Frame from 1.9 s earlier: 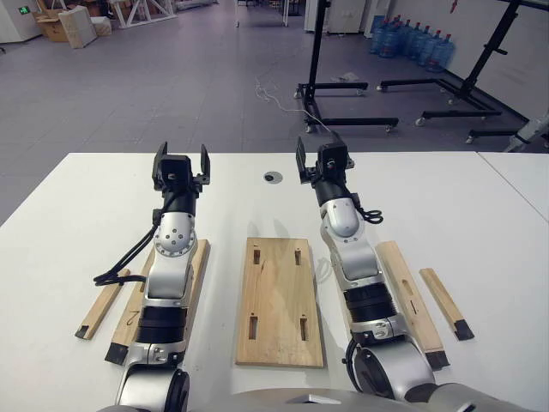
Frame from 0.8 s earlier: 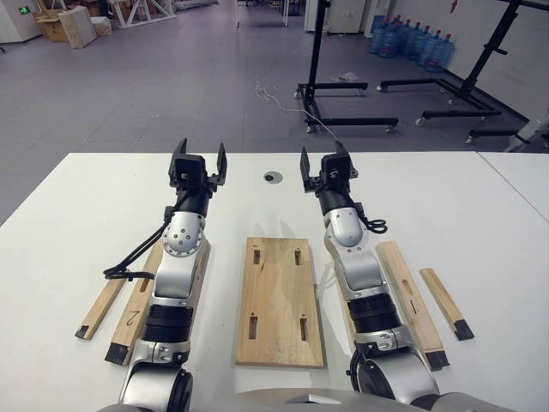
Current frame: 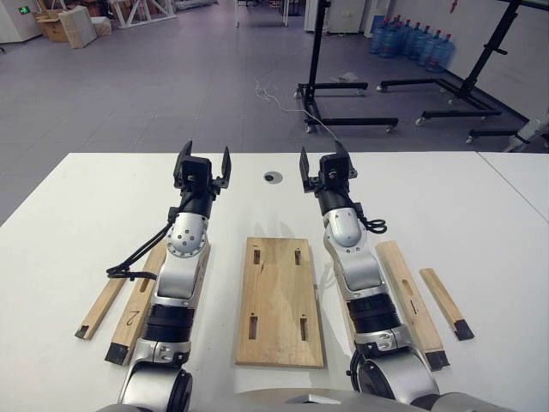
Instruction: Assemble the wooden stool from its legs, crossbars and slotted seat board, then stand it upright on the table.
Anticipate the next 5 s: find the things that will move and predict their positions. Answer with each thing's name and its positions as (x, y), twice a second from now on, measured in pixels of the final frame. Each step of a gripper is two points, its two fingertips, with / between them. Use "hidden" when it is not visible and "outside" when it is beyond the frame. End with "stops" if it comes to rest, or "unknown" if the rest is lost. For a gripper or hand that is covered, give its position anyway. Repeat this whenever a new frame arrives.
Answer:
short wooden crossbar: (446, 303) (446, 303) (446, 303) (446, 303) (443, 297) (425, 267) (387, 157) (299, 144) (252, 161) (249, 177) (252, 183)
left gripper: (191, 141)/(227, 146) (189, 142)/(225, 148) (173, 155)/(210, 158) (166, 165)/(205, 165) (166, 175)/(204, 173) (164, 172)/(202, 170) (160, 158)/(196, 154) (230, 155)/(248, 151) (248, 153)/(263, 148) (247, 154)/(259, 149) (248, 155)/(256, 150)
right gripper: (303, 146)/(336, 141) (305, 149)/(335, 145) (392, 203)/(424, 199) (418, 282)/(447, 276) (434, 312)/(456, 304) (425, 278)/(441, 273) (384, 174)/(402, 169) (300, 165)/(315, 157) (260, 184)/(273, 172) (258, 197)/(269, 184) (259, 202)/(270, 189)

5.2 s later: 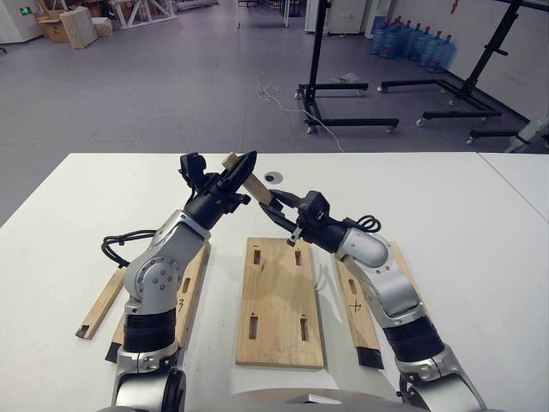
short wooden crossbar: (252, 184) (221, 169) (149, 215) (124, 252) (125, 262) (127, 263) (124, 264) (119, 265) (111, 267) (113, 268) (112, 261)
left gripper: (250, 155)/(256, 151) (215, 139)/(220, 136) (144, 183)/(150, 182) (121, 221)/(127, 220) (123, 232)/(128, 231) (127, 234)/(133, 233) (124, 234)/(129, 233) (116, 236)/(121, 235) (104, 240)/(109, 237) (107, 239)/(112, 237) (106, 232)/(111, 230)
right gripper: (259, 203)/(270, 190) (270, 198)/(286, 182) (311, 180)/(336, 169) (309, 182)/(334, 172) (308, 184)/(333, 173) (300, 189)/(325, 177) stops

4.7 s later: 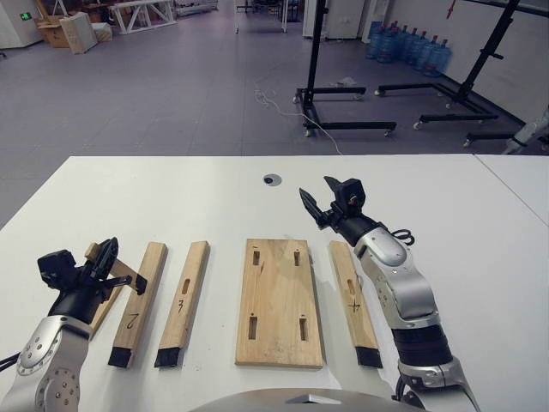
short wooden crossbar: (116, 268) (109, 257) (114, 264) (119, 271) (125, 271) (129, 272) (133, 272) (138, 272) (139, 272) (138, 272) (134, 276)
left gripper: (112, 239)/(116, 237) (102, 228)/(107, 226) (110, 236)/(115, 233) (118, 243)/(124, 241) (124, 242)/(131, 241) (124, 266)/(145, 264) (127, 245)/(151, 245) (131, 212)/(155, 213) (132, 173)/(156, 176) (131, 150)/(156, 153) (135, 193)/(157, 196)

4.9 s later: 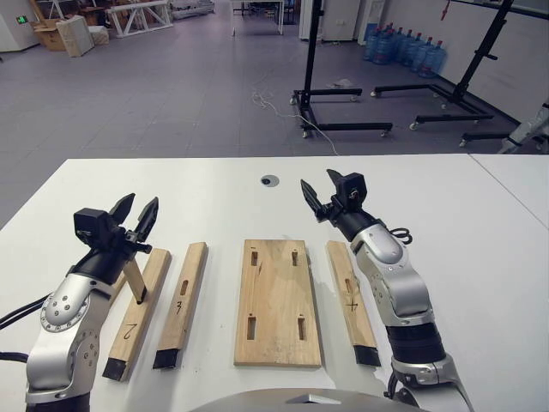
short wooden crossbar: (134, 276) (135, 276) (135, 276) (133, 276) (130, 276) (135, 276) (135, 276) (134, 276) (140, 277) (151, 282) (131, 274)
left gripper: (135, 193)/(157, 197) (134, 190)/(156, 193) (133, 187)/(155, 189) (130, 190)/(152, 192) (125, 197)/(148, 200) (129, 187)/(151, 188) (129, 201)/(151, 202) (112, 208)/(136, 208) (70, 261)/(106, 265) (112, 289)/(153, 302) (120, 309)/(162, 319)
right gripper: (301, 179)/(327, 169) (301, 179)/(326, 168) (300, 178)/(326, 168) (297, 179)/(323, 169) (293, 181)/(317, 171) (296, 179)/(322, 169) (298, 180)/(324, 171) (302, 182)/(327, 174) (308, 188)/(335, 181) (314, 193)/(341, 188) (313, 195)/(340, 189)

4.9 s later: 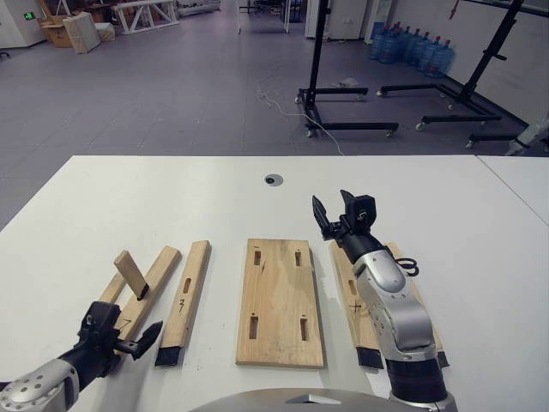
short wooden crossbar: (131, 275) (132, 270) (132, 266) (122, 224) (164, 204) (184, 204) (190, 216) (200, 213) (223, 211) (249, 211) (272, 214)
wooden leg marked 2: (138, 307) (140, 304) (142, 302) (154, 254) (214, 232) (242, 228) (248, 236) (259, 231) (277, 224) (298, 217) (316, 214)
left gripper: (119, 310)/(162, 321) (124, 307)/(160, 313) (129, 304)/(158, 305) (142, 262)/(165, 259) (199, 242)/(218, 248) (226, 239)/(243, 250) (233, 248)/(249, 261) (240, 246)/(249, 260) (215, 223)/(230, 235) (182, 196)/(207, 206) (158, 174)/(189, 183)
right gripper: (313, 195)/(341, 190) (311, 194)/(338, 188) (310, 193)/(336, 186) (300, 182)/(322, 175) (276, 172)/(284, 166) (261, 174)/(260, 168) (253, 185)/(247, 179) (263, 184)/(257, 176) (279, 188)/(274, 176) (295, 194)/(293, 177) (312, 202)/(310, 181)

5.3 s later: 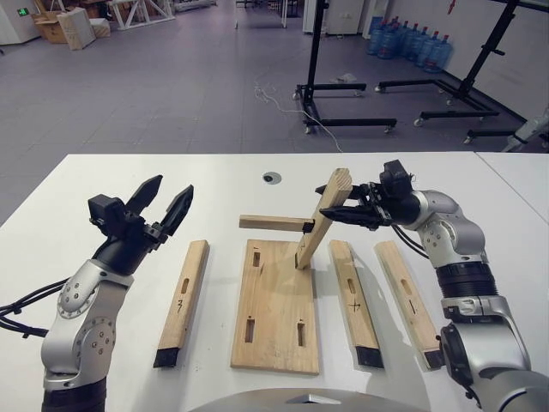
wooden leg marked 2: (322, 221) (317, 222) (314, 223) (313, 221) stops
wooden leg marked 1: (412, 305) (412, 305) (412, 305) (412, 305) (412, 305) (412, 305) (412, 305) (412, 305) (410, 290) (400, 216) (388, 120)
left gripper: (162, 175)/(192, 185) (175, 180)/(204, 191) (175, 184)/(204, 194) (173, 186)/(202, 196) (173, 187)/(202, 197) (171, 190)/(200, 199) (123, 226)/(158, 229) (108, 252)/(148, 252) (132, 255)/(171, 253) (137, 237)/(175, 236) (148, 219)/(183, 219)
right gripper: (320, 210)/(316, 190) (314, 209)/(311, 191) (309, 219)/(306, 198) (336, 172)/(339, 146) (334, 176)/(336, 148) (354, 139)/(360, 121) (364, 154)/(383, 153) (372, 238)/(401, 239) (390, 291)/(423, 289) (385, 223)/(413, 222) (378, 137)/(401, 136)

